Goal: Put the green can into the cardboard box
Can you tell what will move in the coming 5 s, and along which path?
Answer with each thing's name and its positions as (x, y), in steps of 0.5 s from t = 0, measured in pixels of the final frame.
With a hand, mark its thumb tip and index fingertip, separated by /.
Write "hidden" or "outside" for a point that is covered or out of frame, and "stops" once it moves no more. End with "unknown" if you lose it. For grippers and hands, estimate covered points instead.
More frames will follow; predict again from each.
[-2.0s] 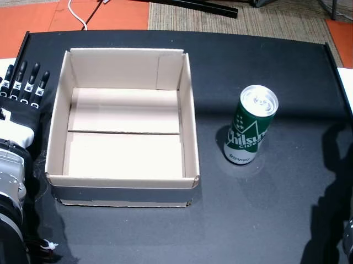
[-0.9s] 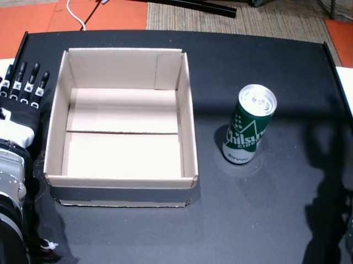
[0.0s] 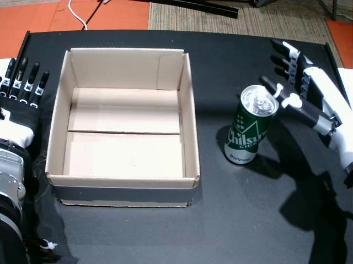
green soda can: (250, 125) (250, 125) (246, 127) (242, 130) (244, 128) (245, 122) (239, 121) (227, 120) (227, 117) (254, 51) hidden
left robot hand: (1, 79)/(13, 59) (1, 79)/(13, 59) (0, 79)/(12, 61) (0, 80)/(11, 64) (0, 81)/(9, 65) (0, 81)/(7, 62) (0, 81)/(6, 62) (0, 81)/(5, 61) (0, 81)/(5, 59) stops
right robot hand: (262, 79)/(272, 41) (252, 89)/(268, 51) (235, 108)/(246, 65) (217, 126)/(223, 79) (213, 127)/(223, 83) (215, 121)/(226, 81) (209, 131)/(208, 95) (196, 124)/(193, 103) (195, 122)/(193, 104) (224, 69)/(221, 51) outside

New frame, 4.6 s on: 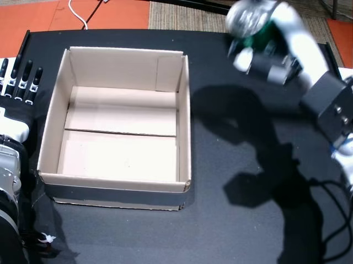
green soda can: (260, 35) hidden hidden hidden (99, 54) (133, 66) (129, 67) (119, 74) (103, 87) (96, 100) (134, 105)
open cardboard box: (117, 128) (117, 128) (118, 128) (120, 129) (120, 129) (122, 129) (124, 129) (125, 129) (125, 129) (127, 129) (134, 125)
left robot hand: (0, 80)/(6, 59) (0, 80)/(9, 58) (1, 79)/(12, 58) (5, 78)/(17, 61) (7, 78)/(19, 61) (9, 77)/(22, 60) (11, 77)/(25, 61) (10, 76)/(25, 65) (10, 74)/(25, 63) (11, 75)/(25, 59) (11, 74)/(27, 56)
right robot hand: (231, 55)/(228, 37) outside outside (63, 18)/(56, 4) (72, 83)/(60, 27) (94, 97)/(91, 43) (85, 97)/(86, 44) (73, 101)/(81, 48) (60, 99)/(75, 49) (58, 100)/(69, 52) (64, 107)/(67, 54)

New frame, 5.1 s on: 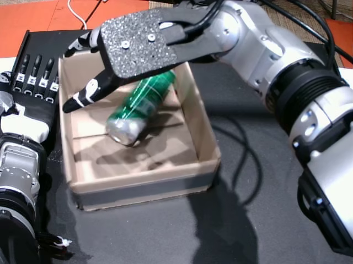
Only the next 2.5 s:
left robot hand: (11, 74)/(27, 56) (10, 74)/(24, 57) (8, 75)/(22, 59) (7, 75)/(19, 61) (4, 76)/(15, 61) (2, 76)/(12, 62)

